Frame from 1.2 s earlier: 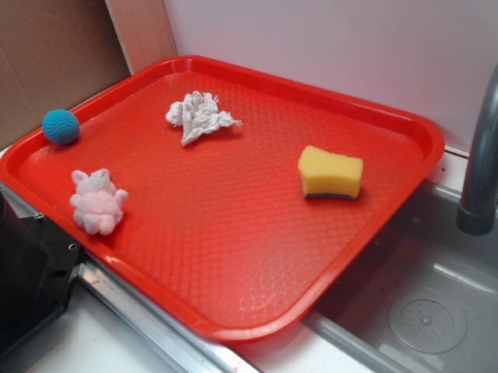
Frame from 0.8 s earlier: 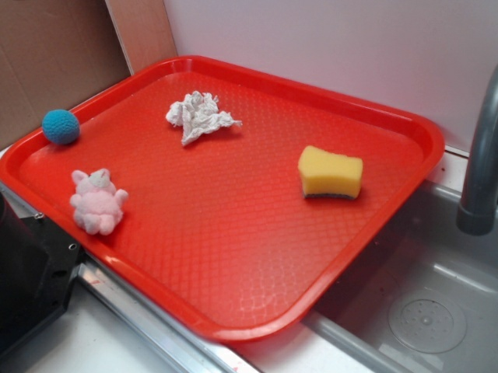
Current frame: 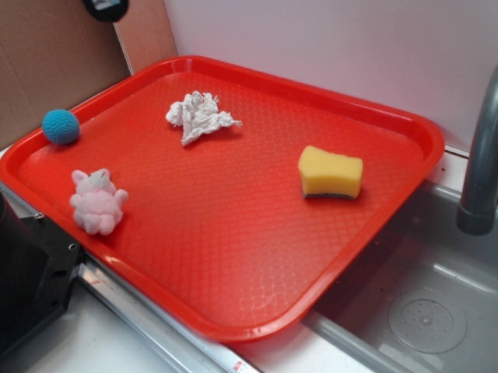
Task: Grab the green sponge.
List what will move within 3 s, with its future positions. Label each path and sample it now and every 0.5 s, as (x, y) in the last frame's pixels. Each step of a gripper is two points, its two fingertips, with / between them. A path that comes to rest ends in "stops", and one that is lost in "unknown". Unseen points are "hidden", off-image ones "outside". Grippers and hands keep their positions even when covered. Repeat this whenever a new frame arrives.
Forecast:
yellow sponge with green scouring pad: (330, 173) (330, 173) (330, 173) (331, 171) (334, 164) (287, 110) (183, 38)
robot's right gripper: outside/(127, 12) (235, 40)/(230, 73) (311, 104)/(298, 140) (335, 160)/(321, 198) (346, 168)/(340, 195) (301, 130)/(305, 152) (183, 42)/(203, 51)

